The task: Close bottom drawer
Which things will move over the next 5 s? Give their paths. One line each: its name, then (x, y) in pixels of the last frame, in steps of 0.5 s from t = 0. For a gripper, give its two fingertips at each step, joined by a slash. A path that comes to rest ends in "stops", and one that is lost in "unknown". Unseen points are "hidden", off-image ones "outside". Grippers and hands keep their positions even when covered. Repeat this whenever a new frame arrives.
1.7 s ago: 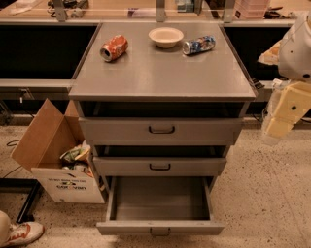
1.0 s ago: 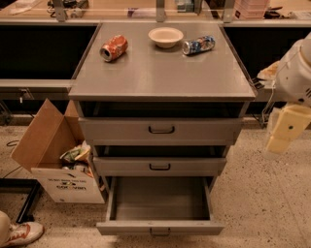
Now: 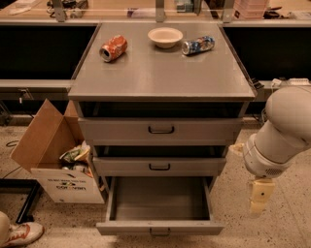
robot gripper with yellow fingers: (229, 148)/(255, 215) (225, 157)/(252, 221) (218, 178)/(247, 236) (211, 202)/(242, 246) (209, 211)/(240, 246) (205, 214)/(235, 246) (194, 224)/(222, 246) (183, 236)/(207, 246) (178, 241)/(200, 246) (175, 243)/(193, 246) (175, 244)/(189, 246)

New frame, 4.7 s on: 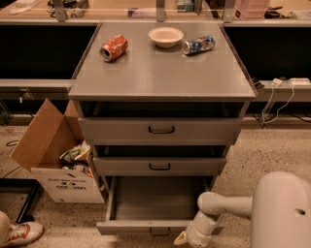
grey drawer with black handle: (160, 205) (160, 205) (160, 205) (160, 205) (160, 205) (160, 205) (160, 205) (160, 205) (160, 202) (160, 199) (159, 198)
robot gripper with yellow fingers: (174, 243)/(191, 246) (176, 245)/(187, 246) (177, 246)/(184, 246) (178, 246)/(181, 246) (179, 242)/(180, 245) (179, 238)/(180, 241) (179, 236)/(180, 240) (179, 236)/(180, 240) (177, 227)/(184, 246) (178, 221)/(191, 246) (178, 219)/(186, 242)

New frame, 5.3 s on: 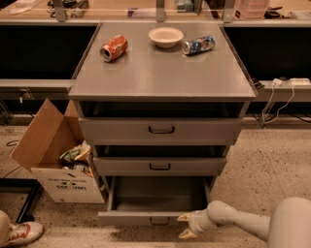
grey drawer with black handle: (159, 198) (159, 197) (159, 197) (159, 196) (159, 196) (159, 190) stops
robot gripper with yellow fingers: (177, 219)/(179, 237) (178, 220)/(179, 232) (178, 220)/(179, 227) (178, 221)/(179, 224) (178, 221)/(179, 224) (179, 208)/(183, 238) (179, 205)/(183, 241) (178, 210)/(181, 235) (178, 220)/(178, 224) (175, 215)/(176, 218) (174, 209)/(175, 213)

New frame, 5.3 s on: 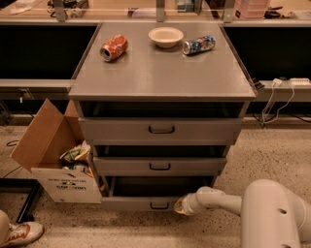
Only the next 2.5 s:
grey drawer with black handle: (159, 187) (159, 186) (159, 185) (159, 184) (159, 181) (159, 178)
robot gripper with yellow fingers: (174, 206)/(175, 210) (177, 203)/(177, 207) (177, 201)/(178, 206) (178, 200)/(179, 209) (178, 194)/(180, 218) (178, 190)/(181, 224)

